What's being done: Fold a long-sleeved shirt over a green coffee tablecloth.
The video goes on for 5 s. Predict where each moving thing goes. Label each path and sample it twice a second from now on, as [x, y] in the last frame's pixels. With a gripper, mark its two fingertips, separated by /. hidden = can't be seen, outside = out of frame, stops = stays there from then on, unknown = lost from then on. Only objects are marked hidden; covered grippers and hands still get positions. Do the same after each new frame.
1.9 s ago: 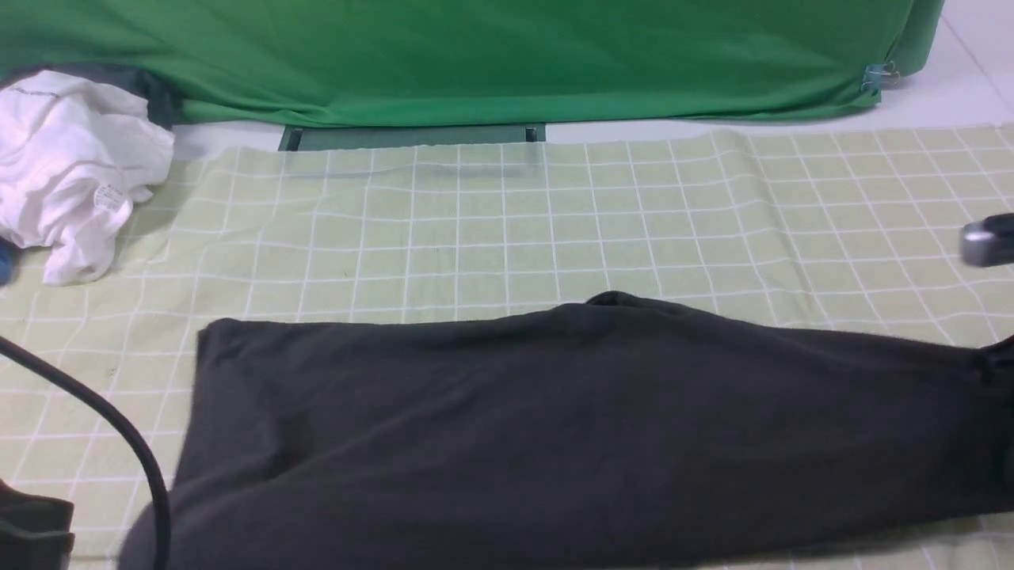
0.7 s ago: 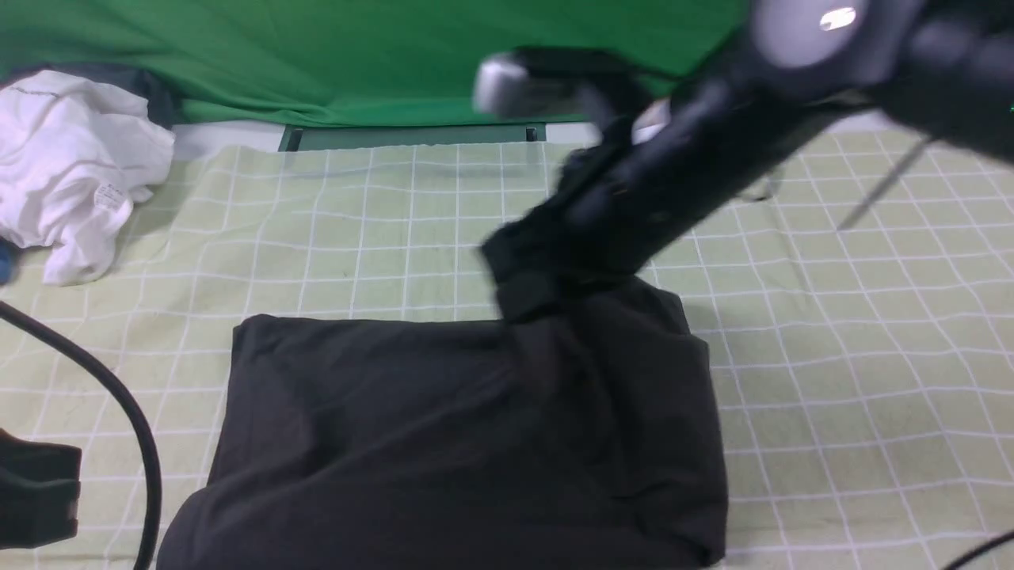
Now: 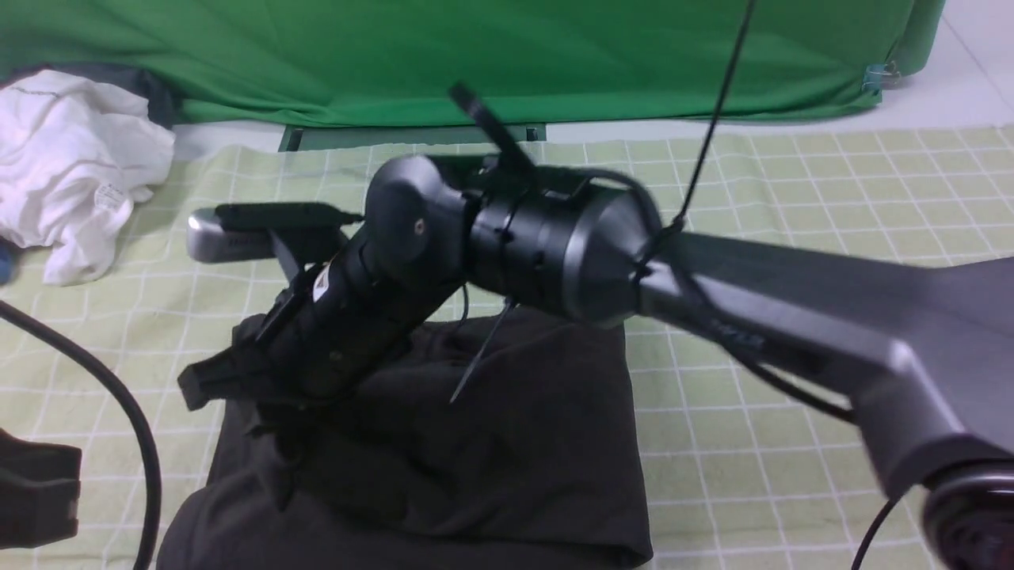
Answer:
dark long-sleeved shirt: [428, 446] [425, 443] [425, 443] [425, 443] [425, 443] [411, 442] [405, 442] [404, 442] [410, 442] [417, 442] [421, 441]
robot's left gripper: [57, 472]/[59, 472] [58, 472]/[60, 472] [166, 425]/[167, 425] [223, 405]/[263, 402] [239, 434]/[243, 433] [191, 393]/[194, 393] [178, 382]/[181, 382] [147, 397]/[169, 399] [43, 358]/[116, 363] [237, 474]/[238, 474] [194, 536]/[194, 536]
robot's right gripper: [240, 412]/[260, 407] [272, 390]/[322, 365] [532, 333]/[532, 333] [585, 366]/[585, 366] [569, 350]/[569, 350] [554, 335]/[554, 335] [551, 335]/[552, 335] [555, 338]/[558, 336] [599, 360]/[602, 356] [581, 442]/[581, 442] [596, 500]/[596, 500]

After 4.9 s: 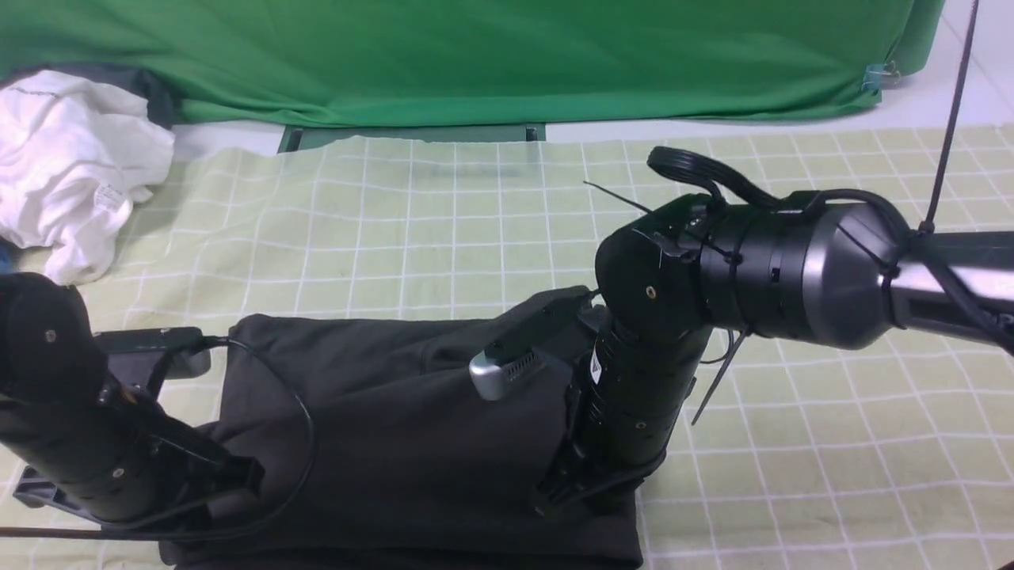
robot's left gripper: [197, 533]/[197, 533] [151, 472]/[153, 472] [2, 435]/[4, 435] [9, 434]/[11, 434] outside outside outside [34, 478]/[37, 478] stops
robot's right gripper: [594, 505]/[595, 504] [676, 315]/[676, 315] outside outside outside outside outside outside outside outside outside

